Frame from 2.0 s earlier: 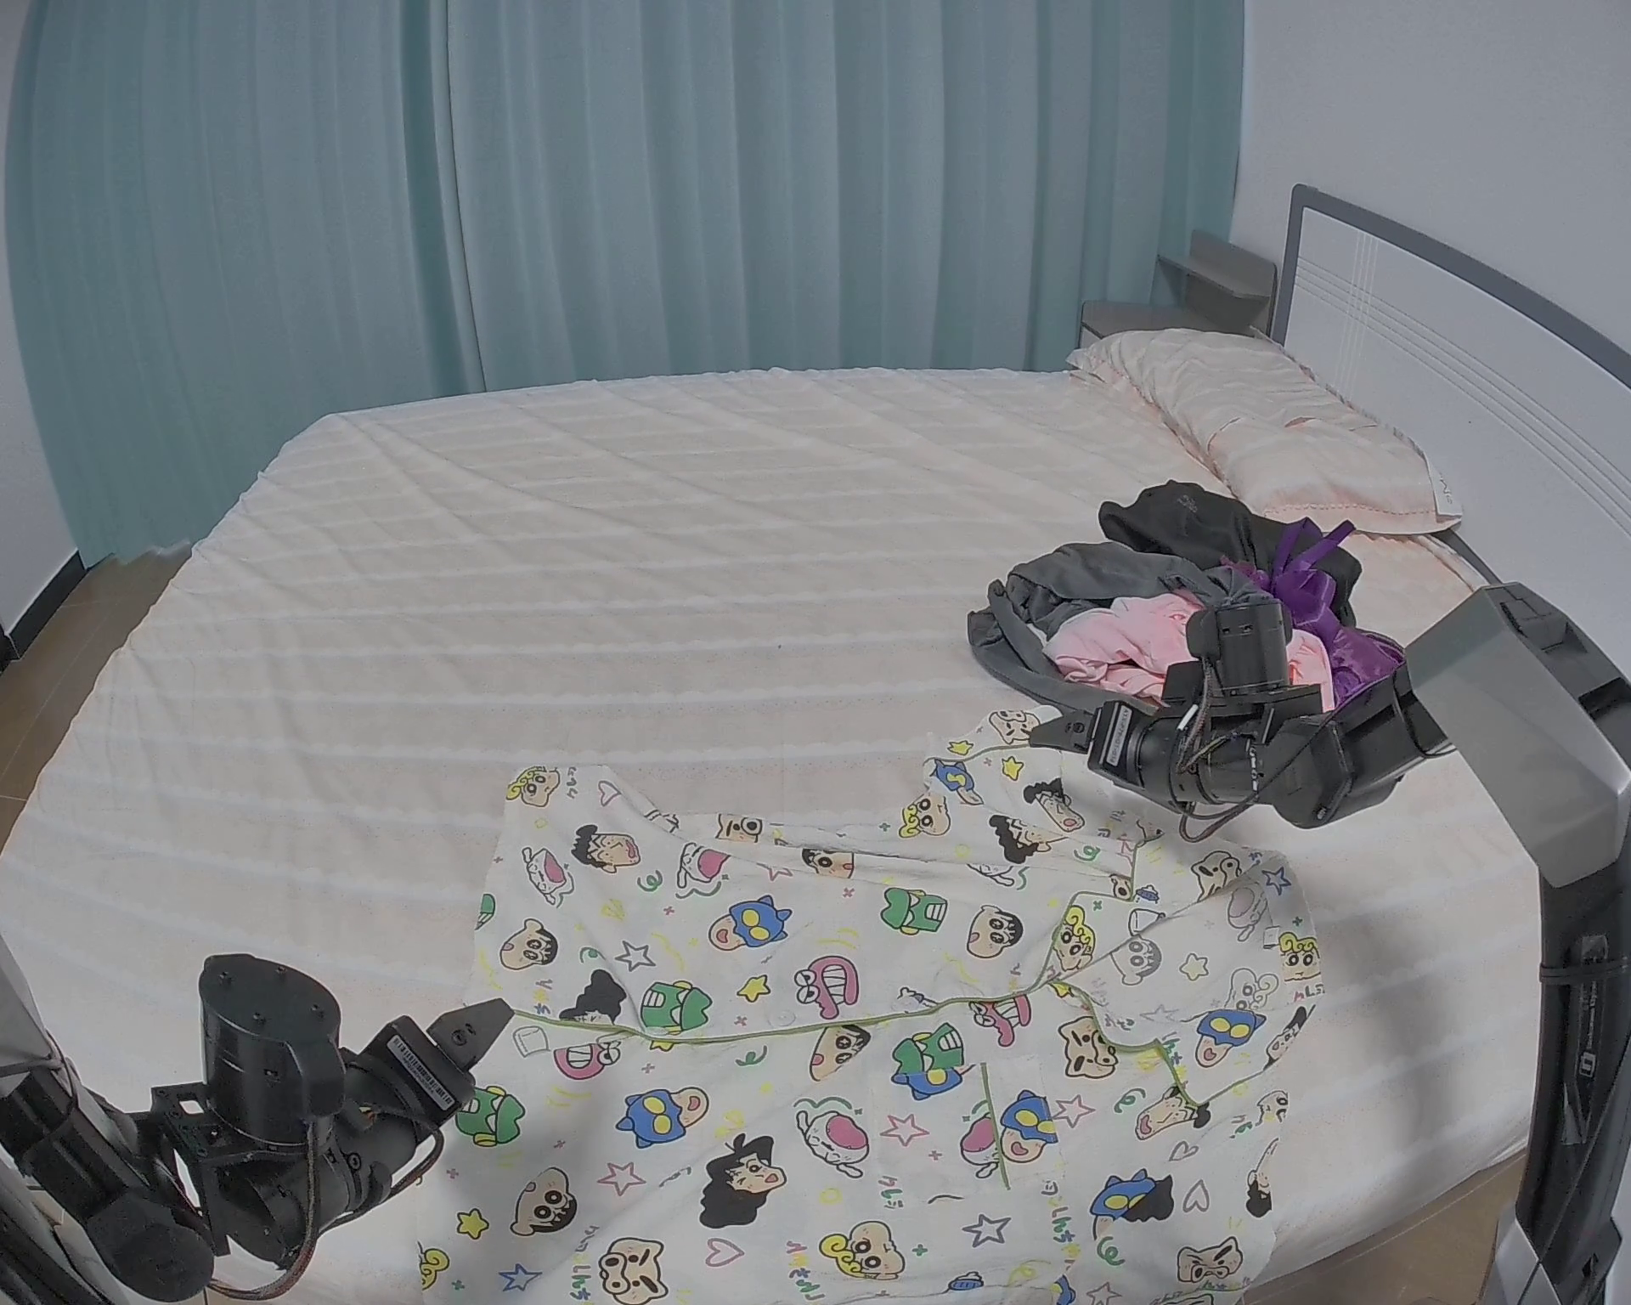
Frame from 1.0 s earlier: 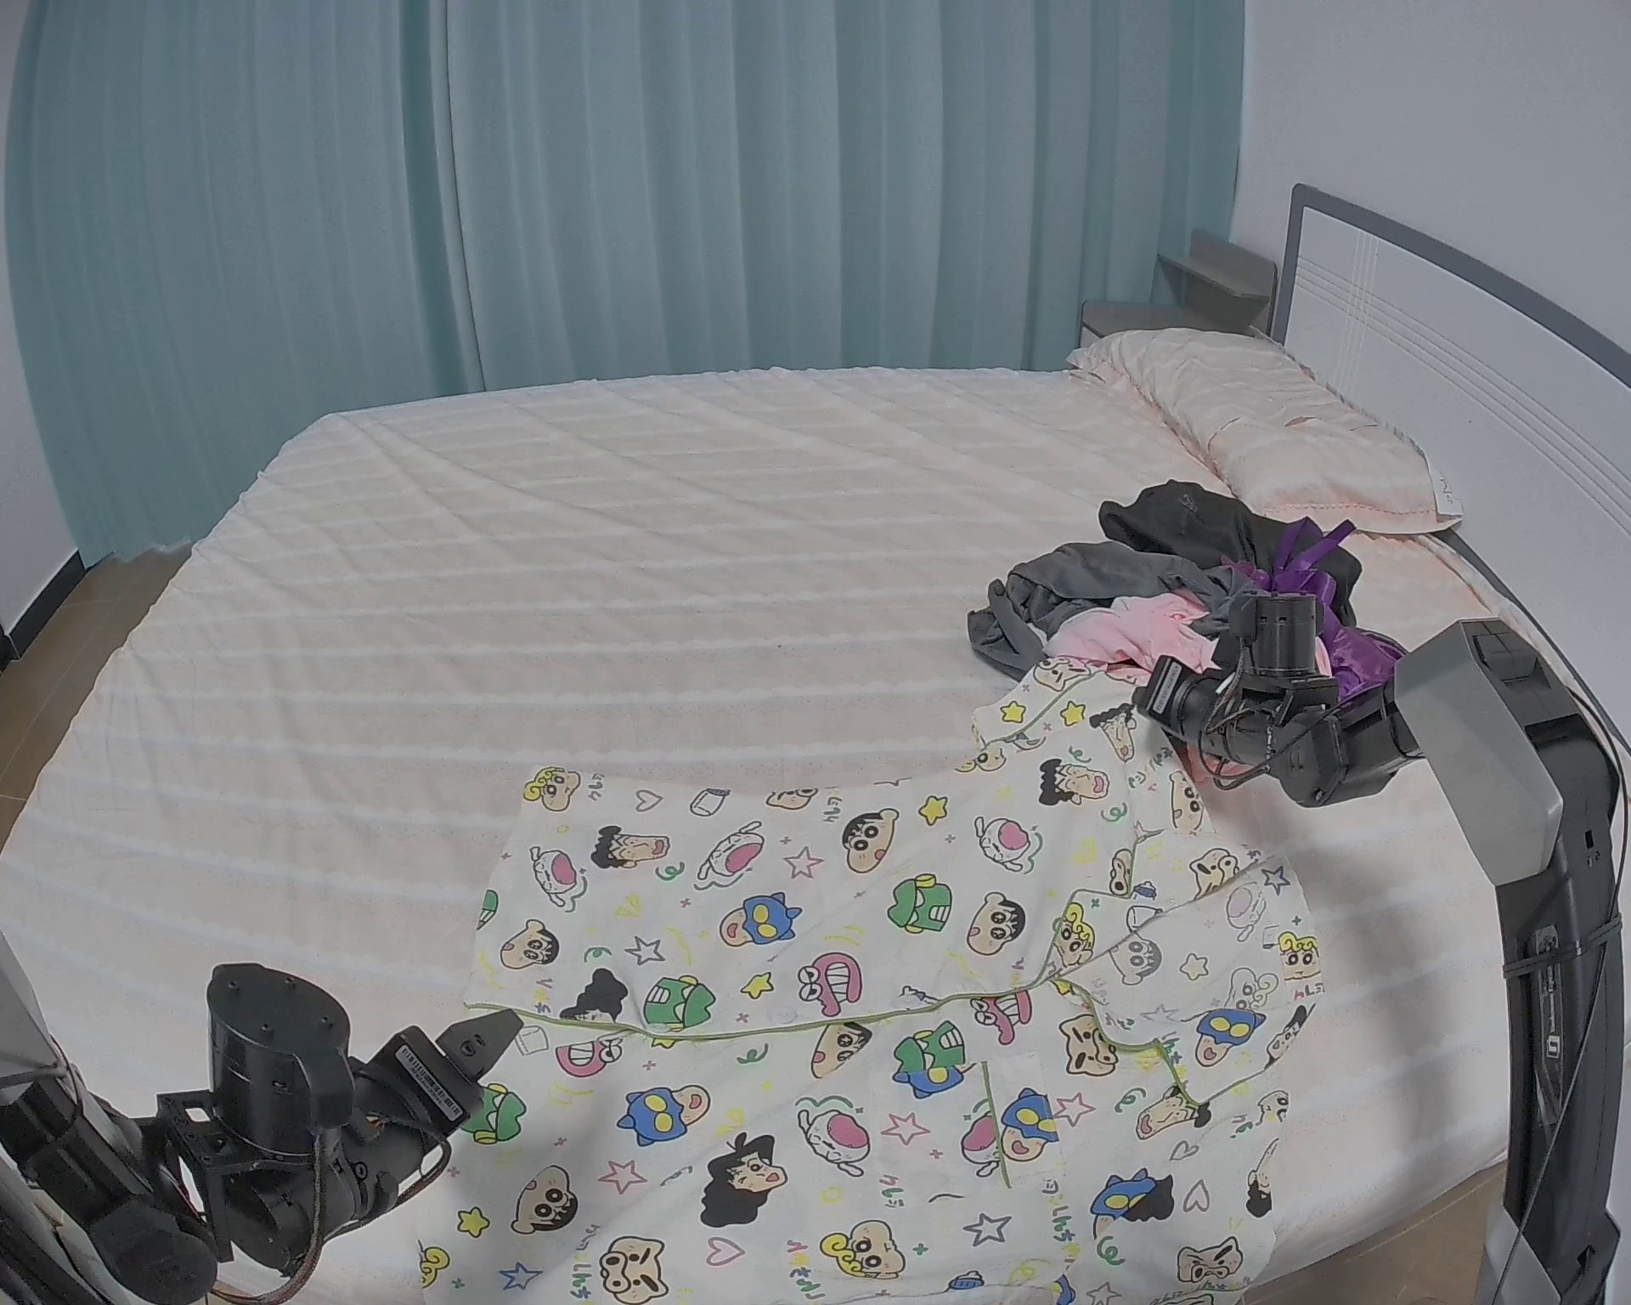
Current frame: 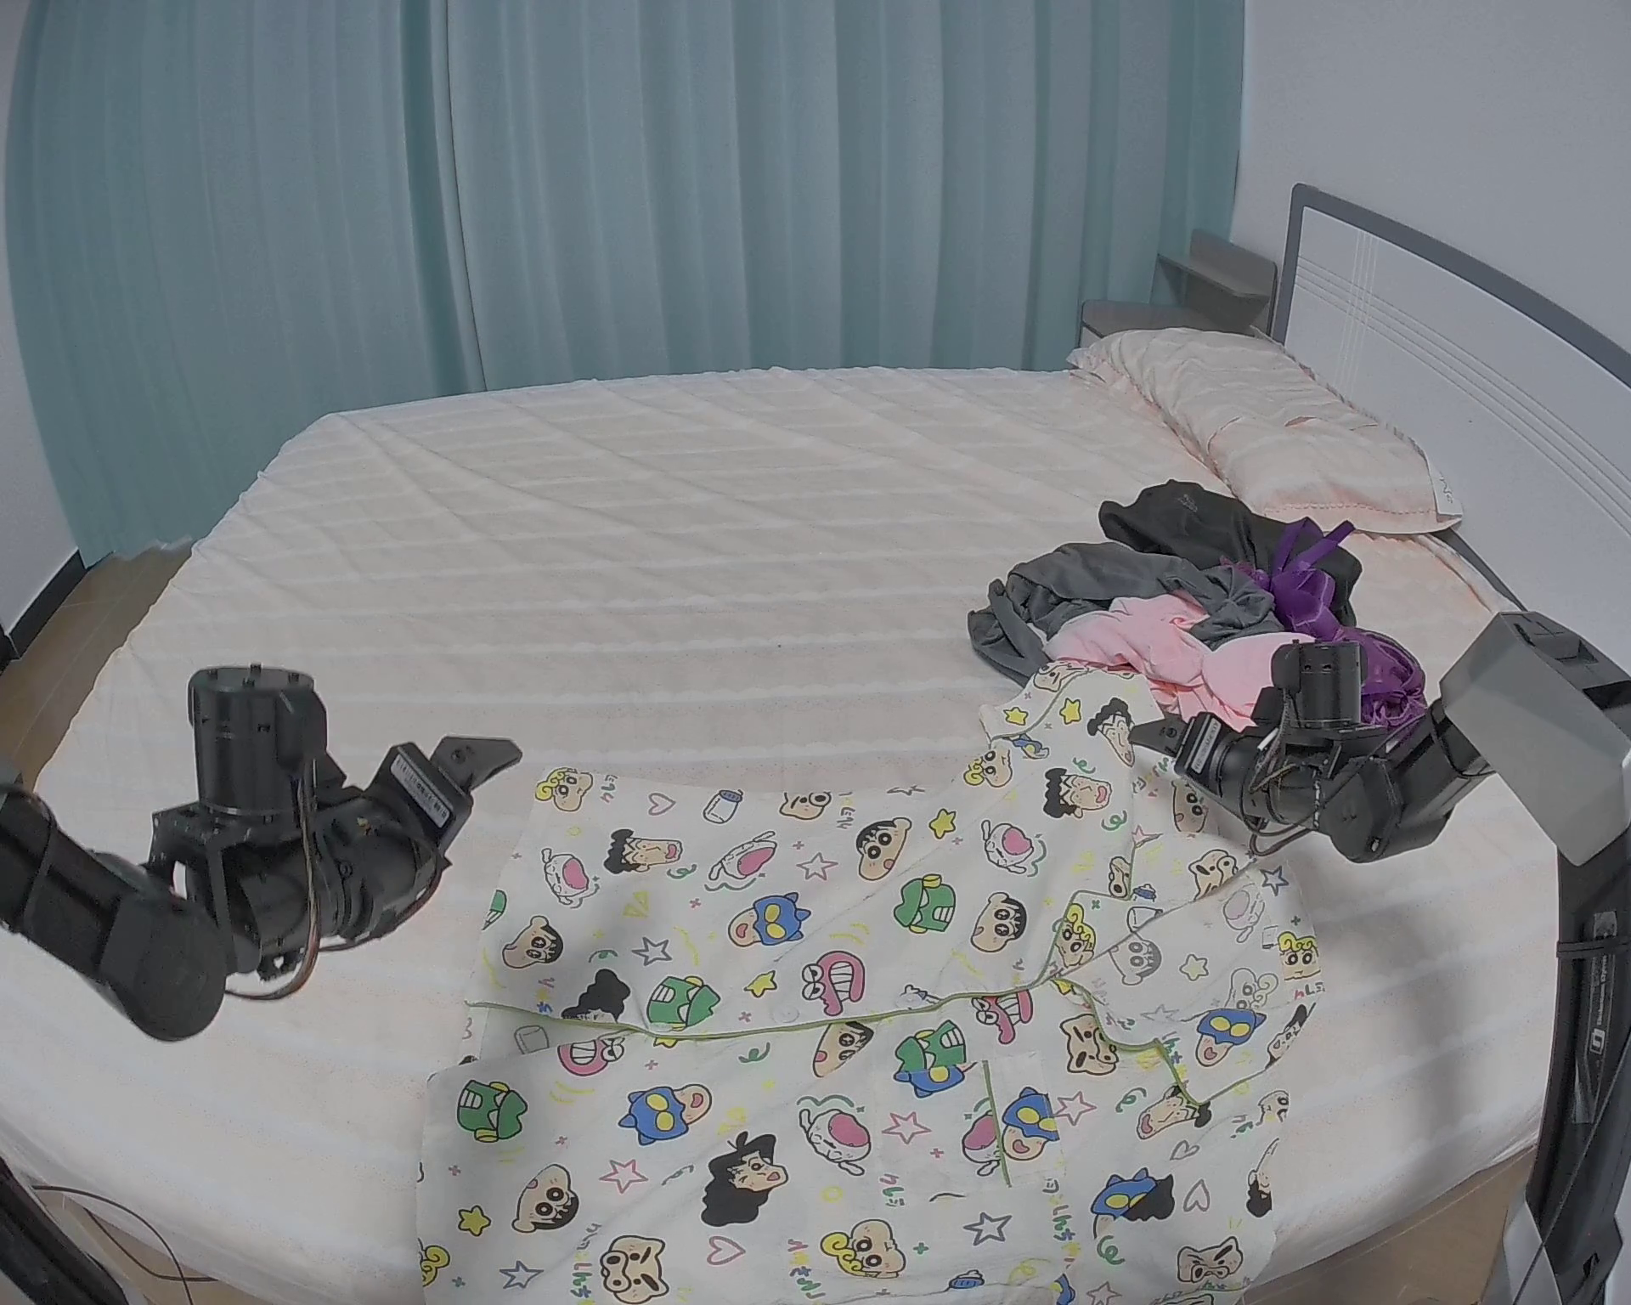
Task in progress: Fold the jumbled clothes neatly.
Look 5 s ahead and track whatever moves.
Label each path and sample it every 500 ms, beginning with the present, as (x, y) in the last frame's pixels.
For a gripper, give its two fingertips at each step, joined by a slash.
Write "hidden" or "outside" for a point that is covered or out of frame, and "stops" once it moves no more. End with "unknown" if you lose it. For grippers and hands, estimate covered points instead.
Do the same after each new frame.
white cartoon-print pajama shirt: (900, 1032) (900, 1032) (900, 1032) (900, 1032) (897, 1030) (889, 1028) (880, 1029) (877, 1030) (877, 1030) (877, 994) (876, 986)
robot's left gripper: (442, 856)/(513, 752) (488, 798)/(568, 725) (514, 778)/(592, 716) (526, 790)/(605, 733) (549, 783)/(558, 777) (506, 754)/(510, 751) (477, 741)/(483, 736) (424, 755)/(499, 694) (402, 873)/(488, 804) (438, 910)/(521, 834) (469, 927)/(548, 851)
robot's right gripper: (1136, 738)/(1205, 787) (1156, 776)/(1227, 827) (1174, 788)/(1245, 839) (1174, 788)/(1244, 839) (1172, 789)/(1243, 840) (1172, 790)/(1243, 841) (1173, 785)/(1243, 836) (1197, 778)/(1267, 832) (1249, 856)/(1316, 913) (1277, 908)/(1333, 983) (1284, 918)/(1335, 993)

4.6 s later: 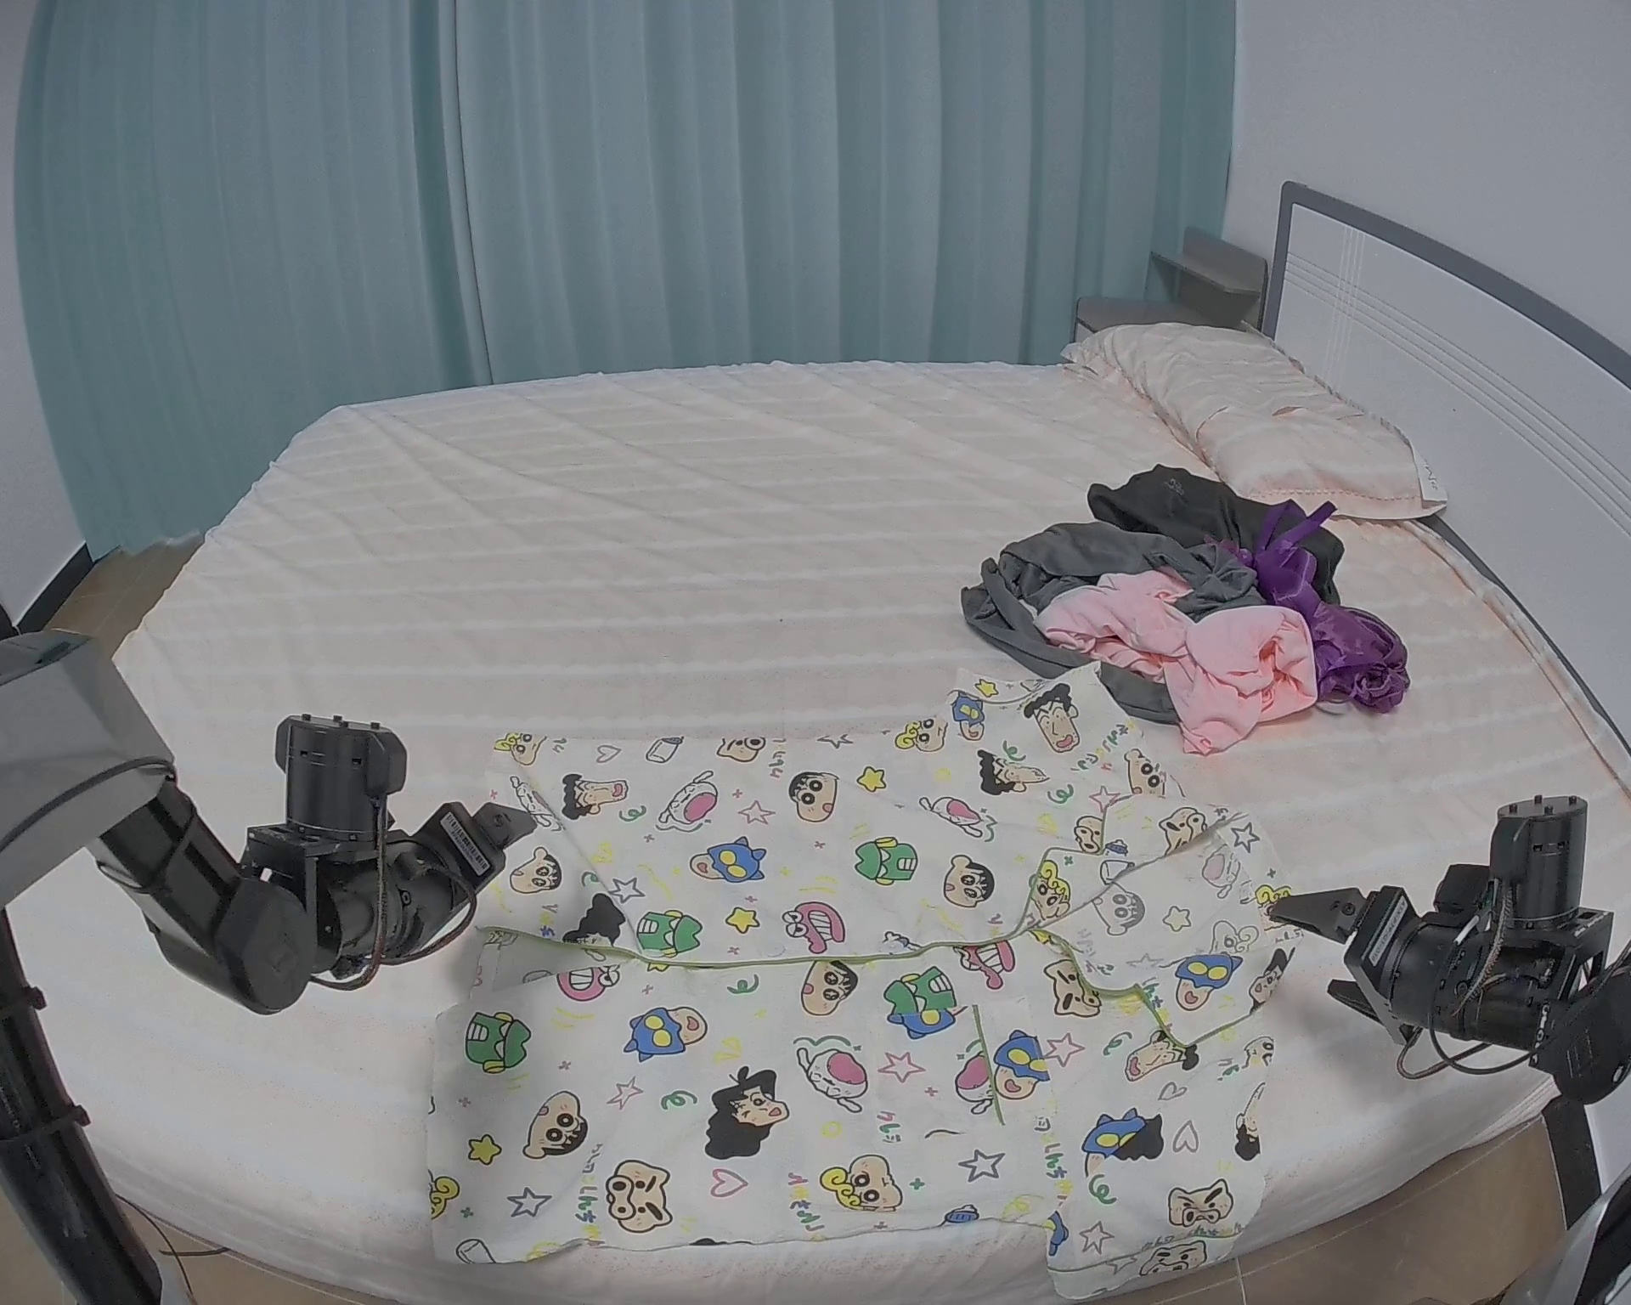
white cartoon-print pajama shirt: (877, 986) (876, 986) (875, 985) (874, 984) (874, 984) (874, 976) (874, 938) (874, 907) stops
robot's left gripper: (446, 904)/(527, 826) (472, 932)/(551, 857) (497, 914)/(506, 906) (479, 924)/(484, 919) (429, 956)/(510, 878) (409, 1027)/(488, 940) (443, 1135)/(541, 1070) (451, 1181)/(557, 1129) (462, 1167)/(563, 1114) (457, 1175)/(557, 1123) (482, 1130)/(492, 1124)
robot's right gripper: (1278, 909)/(1333, 984) (1283, 919)/(1335, 994) (1282, 922)/(1333, 997) (1282, 923)/(1333, 998) (1286, 931)/(1339, 1004) (1283, 943)/(1338, 1014) (1278, 950)/(1334, 1019) stops

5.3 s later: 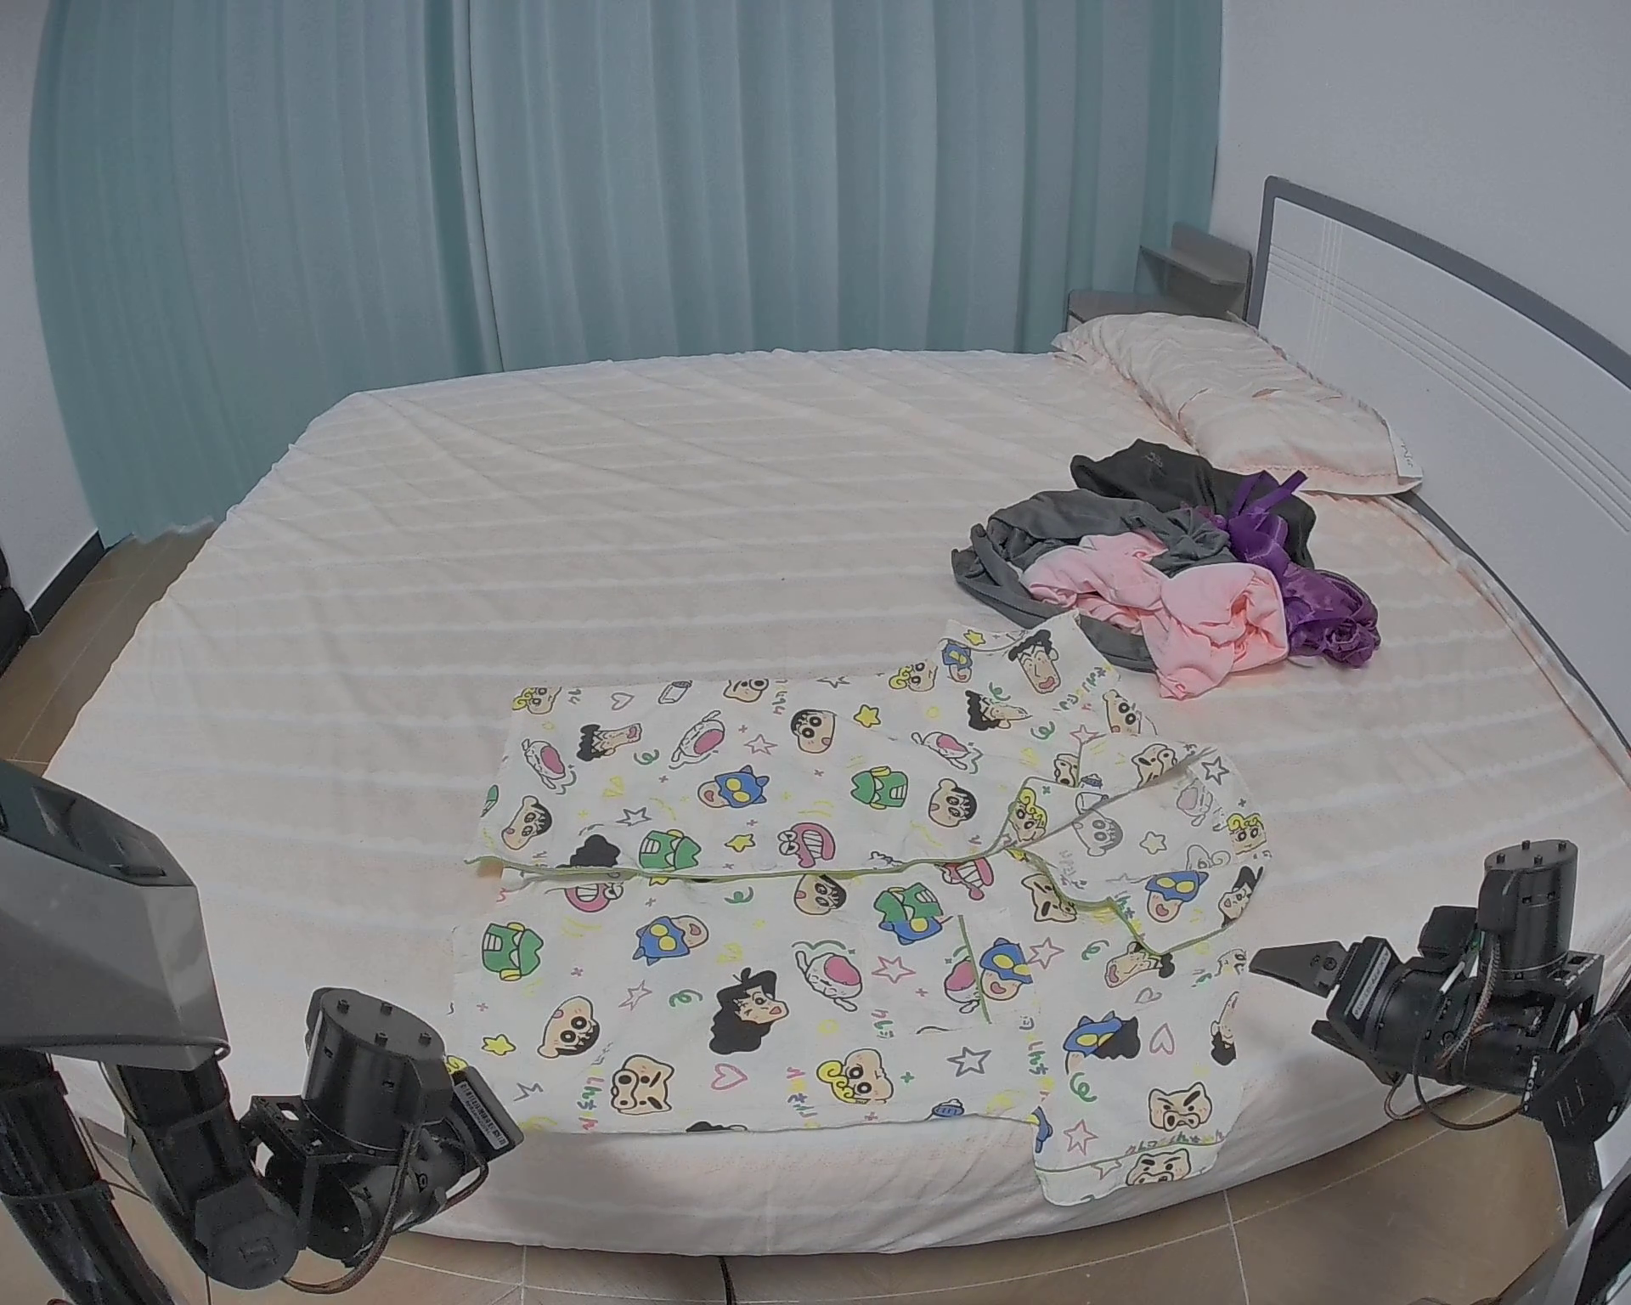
robot's left gripper: (480, 1106)/(487, 1102) (479, 1079)/(485, 1075) (478, 1071)/(485, 1067) (471, 1057)/(477, 1053) (472, 1059)/(478, 1055) (474, 1064)/(481, 1060) (474, 1065)/(481, 1061) (478, 1064)/(484, 1060) (464, 1059)/(471, 1055) (466, 1095)/(474, 1092) (463, 1161)/(472, 1160)
robot's right gripper: (1256, 959)/(1316, 1024) (1175, 962)/(1256, 995) (1188, 921)/(1193, 923) (1158, 864)/(1230, 899) (1227, 909)/(1299, 948) (1180, 1052)/(1263, 1064) (1162, 1040)/(1244, 1052) (1183, 1062)/(1215, 1067) (1220, 1088)/(1226, 1089) (1265, 1119)/(1270, 1120) (1294, 1181)/(1300, 1180)

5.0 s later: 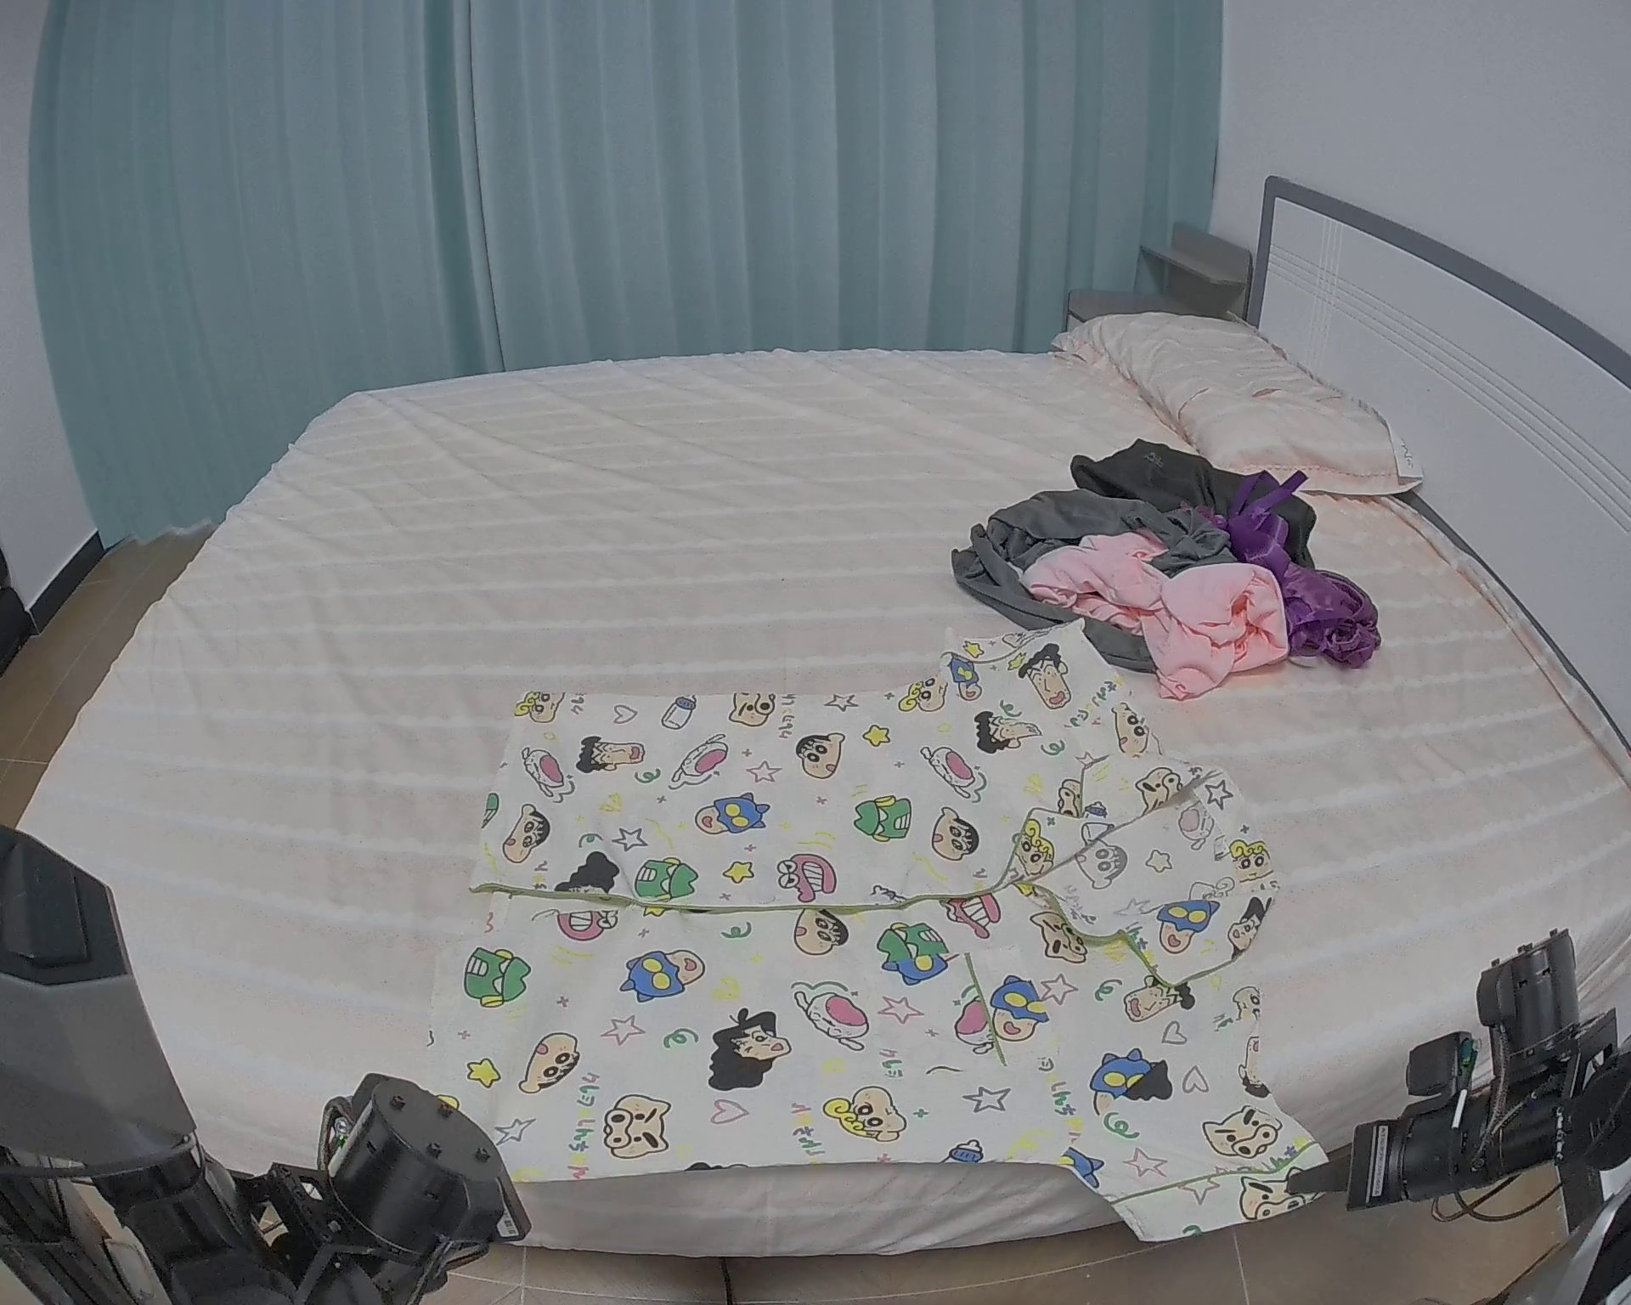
white cartoon-print pajama shirt: (879, 935) (880, 947) (881, 959) (883, 946) (885, 917) (886, 888) stops
robot's left gripper: (463, 1161)/(472, 1160) (452, 1200)/(461, 1200) (455, 1201)/(465, 1201) (479, 1076)/(488, 1074) (483, 959)/(490, 955) (513, 913)/(519, 907) (531, 893)/(537, 887) (478, 929)/(554, 839) (420, 941)/(489, 836) (409, 969)/(475, 862) (407, 972)/(473, 867)
robot's right gripper: (1294, 1181)/(1300, 1180) (1317, 1203)/(1322, 1201) (1325, 1187)/(1331, 1185) (1326, 1056)/(1331, 1056) (1291, 940)/(1296, 941) (1245, 863)/(1250, 866) (1210, 840)/(1215, 844) (1186, 797)/(1249, 872) (1186, 800)/(1240, 895) (1151, 811)/(1213, 895) (1184, 862)/(1187, 866)

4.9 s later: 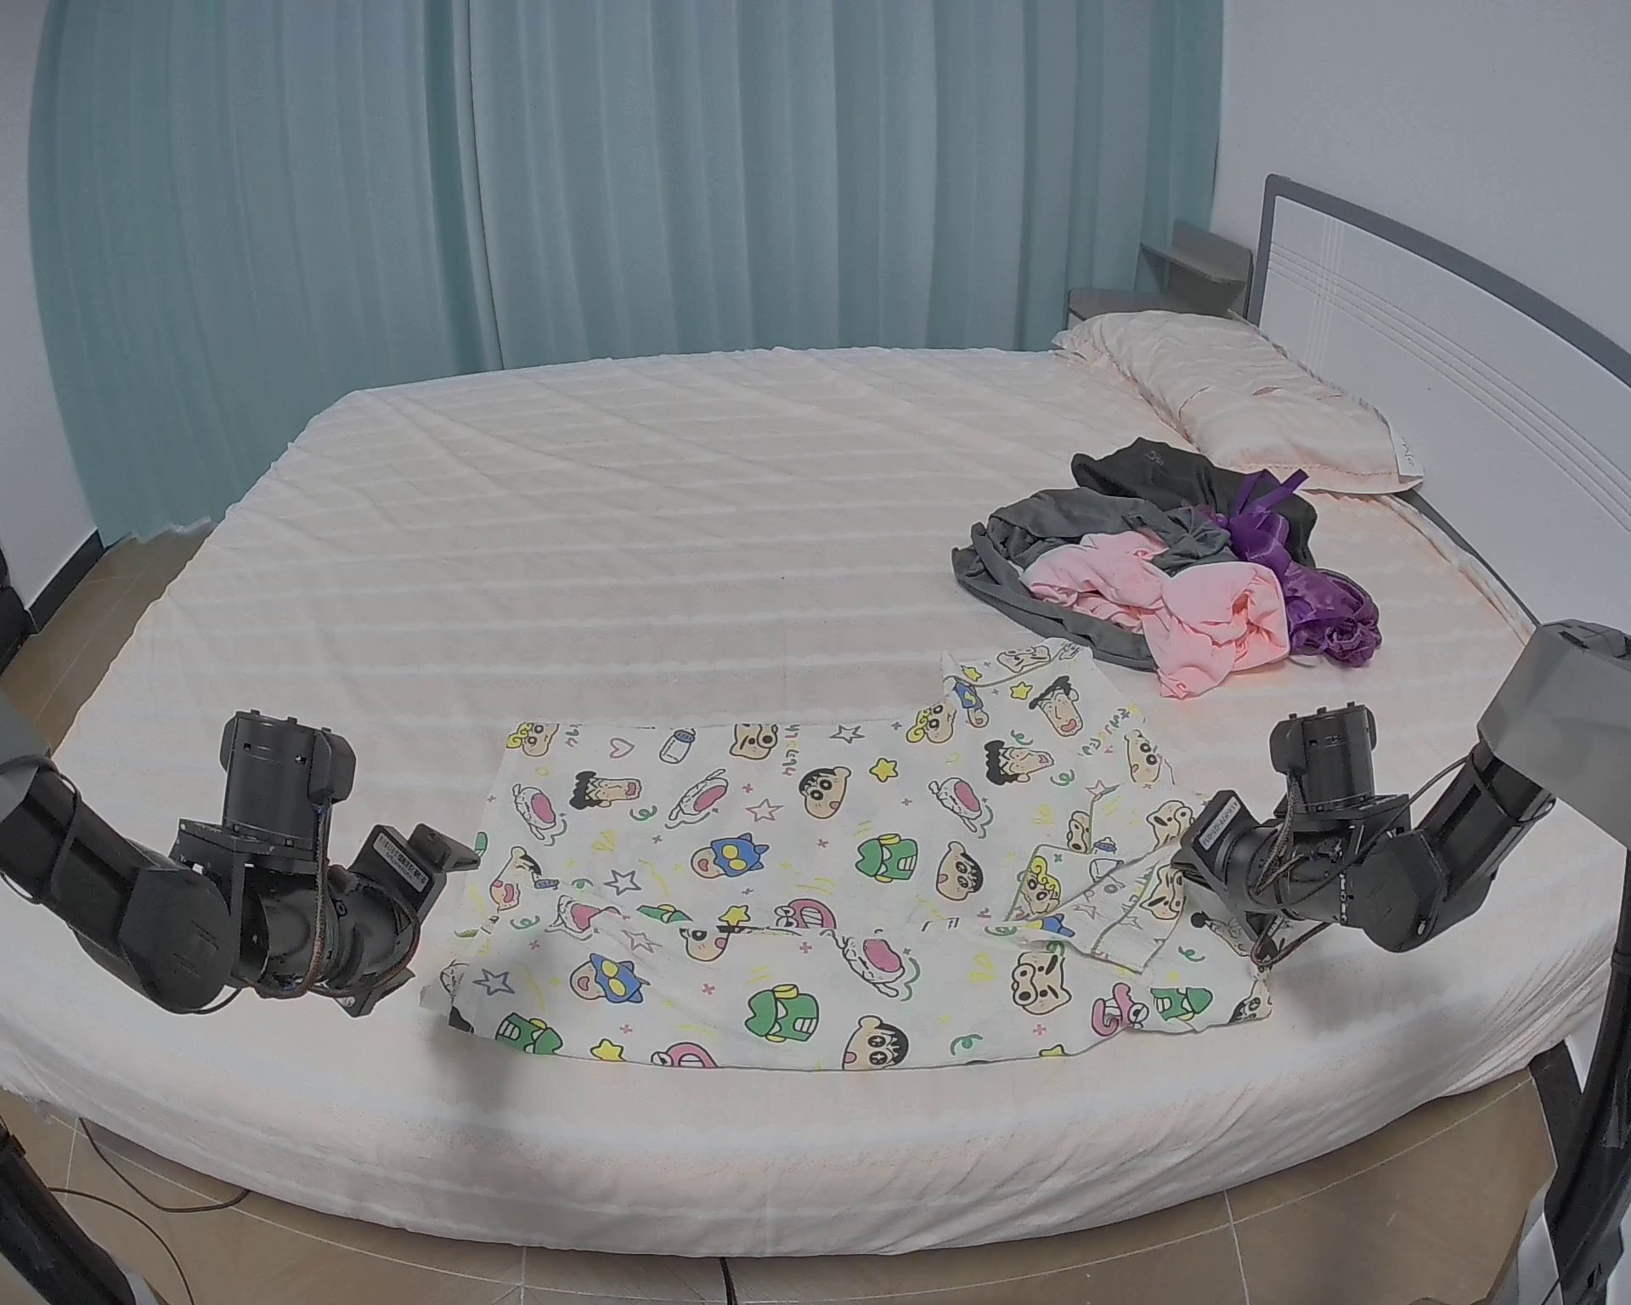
robot's left gripper: (408, 971)/(473, 865) (416, 981)/(481, 875) (432, 997)/(496, 891) (435, 1005)/(501, 899) (437, 1007)/(502, 901) (436, 1007)/(502, 901) (433, 1004)/(499, 898) (433, 1004)/(499, 898) (416, 986)/(494, 892) (396, 973)/(503, 941) (429, 973)/(535, 963)
robot's right gripper: (1179, 859)/(1184, 866) (1210, 854)/(1214, 858) (1235, 860)/(1239, 864) (1239, 886)/(1243, 890) (1181, 940)/(1272, 1009) (1045, 900)/(1144, 969) (909, 915)/(1017, 974) (887, 886)/(992, 944) (889, 867)/(997, 927) (984, 900)/(1093, 947) (1050, 905)/(1152, 953)

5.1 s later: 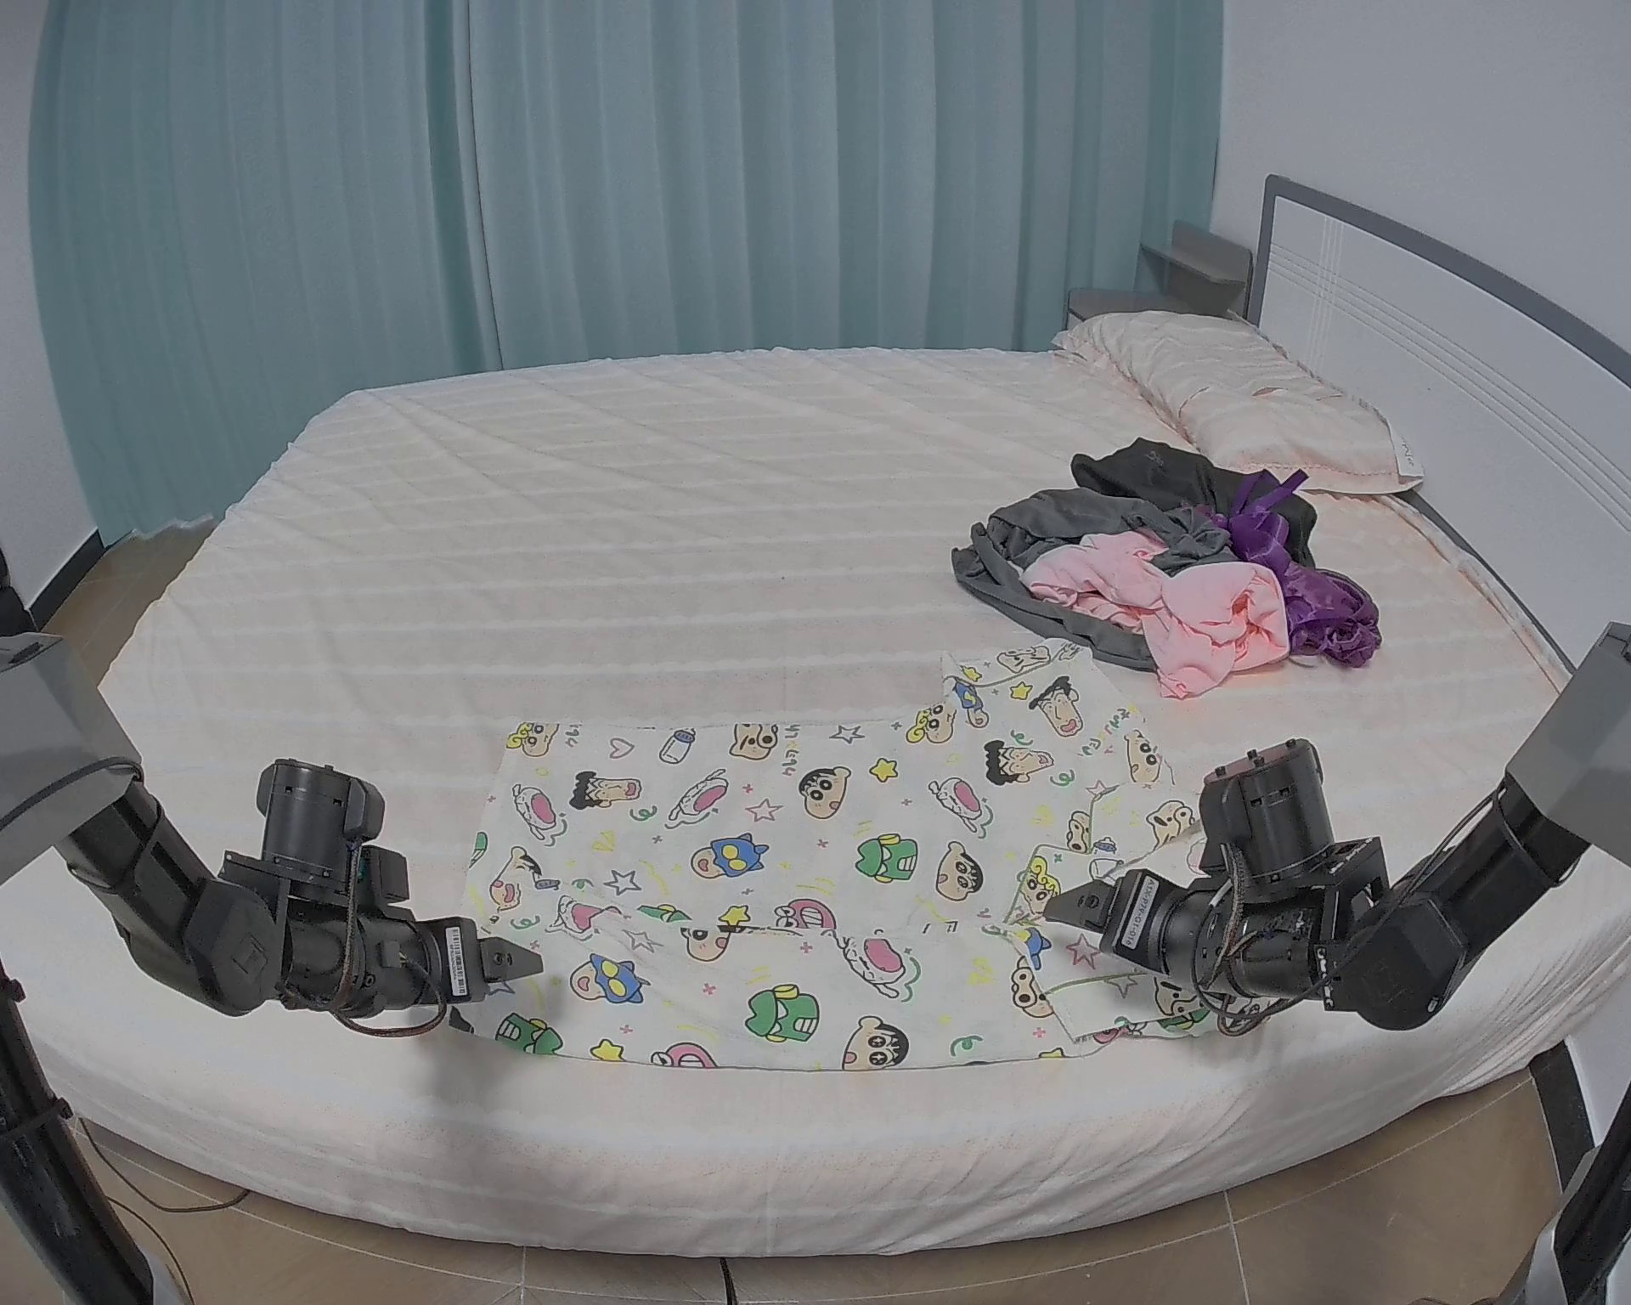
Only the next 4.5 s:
robot's left gripper: (433, 976)/(536, 966) (453, 1019)/(461, 1019) (443, 1055)/(452, 1054) (372, 975)/(482, 964) (447, 920)/(549, 864) (477, 982)/(575, 926) (434, 944)/(531, 888) (437, 944)/(541, 929) (450, 962)/(549, 953) (492, 971)/(501, 970)
robot's right gripper: (1054, 907)/(1155, 956) (1067, 911)/(1167, 960) (1072, 915)/(1171, 965) (1091, 891)/(1188, 944) (1118, 891)/(1212, 947) (1128, 893)/(1215, 951) (1146, 878)/(1232, 935) (1169, 896)/(1251, 931) (1186, 899)/(1263, 934) (1175, 888)/(1251, 923)

